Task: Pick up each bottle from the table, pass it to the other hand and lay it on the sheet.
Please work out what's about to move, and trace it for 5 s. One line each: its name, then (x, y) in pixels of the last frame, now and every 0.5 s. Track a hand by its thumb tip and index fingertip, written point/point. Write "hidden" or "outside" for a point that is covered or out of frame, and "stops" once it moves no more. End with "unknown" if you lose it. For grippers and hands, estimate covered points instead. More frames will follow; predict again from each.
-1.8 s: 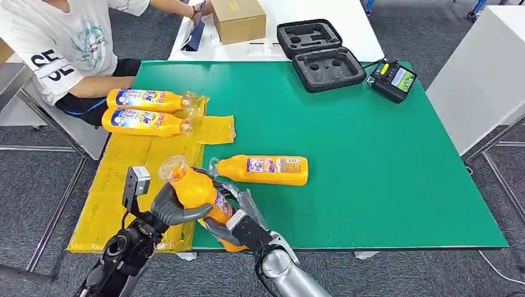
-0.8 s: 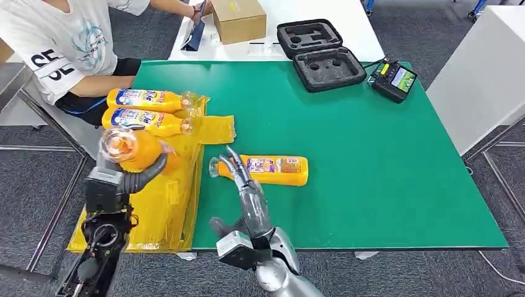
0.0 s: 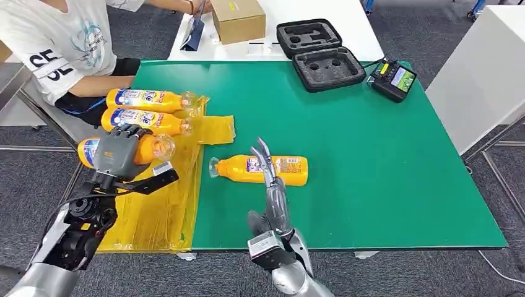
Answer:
orange detergent bottle: (125, 150) (125, 172) (130, 170) (135, 171) stops
left robot hand: (148, 167)/(152, 132) (146, 184)/(154, 155) (154, 185)/(162, 154) (158, 190)/(167, 159) (163, 192)/(168, 156) (170, 182)/(169, 149) (159, 158)/(143, 132) (124, 149)/(79, 120) (103, 155)/(34, 129) (106, 154)/(37, 128) (109, 151)/(42, 128)
right robot hand: (251, 213)/(251, 147) (255, 212)/(258, 146) (193, 230)/(204, 156) (166, 235)/(167, 162) (164, 229)/(164, 158) (166, 226)/(167, 157) (170, 227)/(172, 161) (188, 219)/(189, 158) (235, 190)/(237, 140) (264, 176)/(268, 131) (275, 177)/(283, 136)
human hand on the left: (141, 80)/(148, 84) (174, 37)/(178, 25) (178, 43)/(183, 31) (176, 44)/(176, 39) (176, 45)/(177, 40) (177, 48)/(179, 40) (177, 49)/(183, 39) stops

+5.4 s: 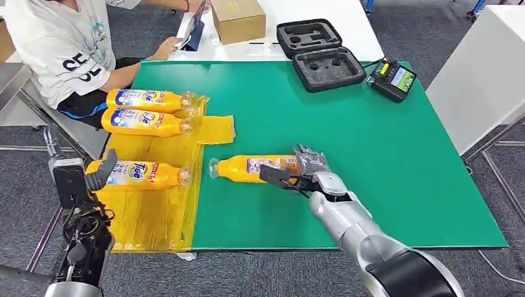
orange detergent bottle: (261, 169) (262, 167) (262, 167) (262, 167) (262, 167) (259, 169) (242, 142) (241, 112) (246, 104) (214, 138) (196, 159)
left robot hand: (113, 150)/(48, 126) (116, 148)/(57, 123) (121, 147)/(65, 123) (125, 146)/(69, 120) (127, 144)/(72, 119) (128, 144)/(73, 120) (127, 151)/(75, 129) (124, 159)/(76, 140) (130, 165)/(88, 146) (172, 177)/(145, 152) (198, 185)/(181, 155)
right robot hand: (287, 185)/(294, 148) (290, 189)/(296, 151) (290, 189)/(293, 148) (290, 190)/(293, 150) (290, 191)/(291, 153) (287, 192)/(289, 157) (269, 171)/(277, 137) (260, 153)/(279, 118) (259, 152)/(286, 118) (235, 180)/(254, 144) (223, 199)/(237, 160)

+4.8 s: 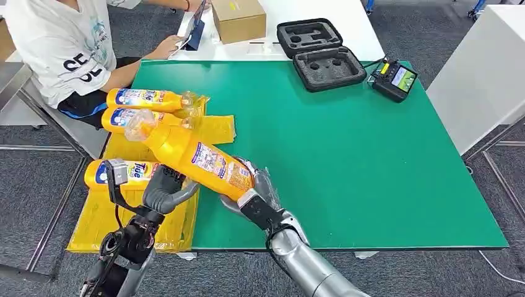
orange detergent bottle: (136, 175) (136, 175) (136, 175) (136, 175) (138, 152) stops
orange detergent bottle: (195, 158) (197, 160) (190, 178) (189, 186) (188, 185) (182, 176) (170, 168) (157, 159) (149, 161) (148, 180) (148, 195)
left robot hand: (197, 184)/(180, 156) (199, 187)/(183, 153) (202, 191)/(195, 146) (204, 195)/(199, 148) (203, 192)/(205, 162) (199, 180)/(194, 159) (174, 177)/(174, 149) (149, 175)/(153, 139) (139, 180)/(146, 142) (152, 196)/(160, 163) (162, 208)/(171, 180)
right robot hand: (221, 198)/(235, 159) (226, 201)/(239, 162) (218, 218)/(227, 178) (210, 226)/(223, 188) (208, 226)/(220, 187) (205, 231)/(213, 176) (206, 217)/(229, 157) (206, 202)/(245, 138) (208, 193)/(256, 127) stops
human hand on the left: (178, 47)/(185, 38) (176, 45)/(178, 38) (166, 48)/(162, 35) (110, 93)/(107, 107) (114, 134)/(115, 148) (116, 74)/(117, 80) (122, 76)/(123, 82) (128, 79)/(128, 85) stops

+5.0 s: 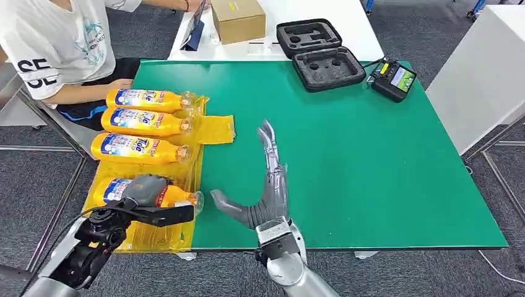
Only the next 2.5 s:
left robot hand: (162, 208)/(171, 180) (161, 213)/(170, 179) (162, 214)/(181, 171) (178, 209)/(189, 171) (183, 197)/(192, 171) (184, 192)/(193, 171)
right robot hand: (212, 192)/(259, 129) (205, 199)/(246, 135) stops
human hand on the left: (132, 80)/(131, 87) (134, 82)/(132, 89) (135, 83)/(133, 89) (135, 73)/(136, 79) (171, 50)/(178, 45) (176, 46)/(183, 35)

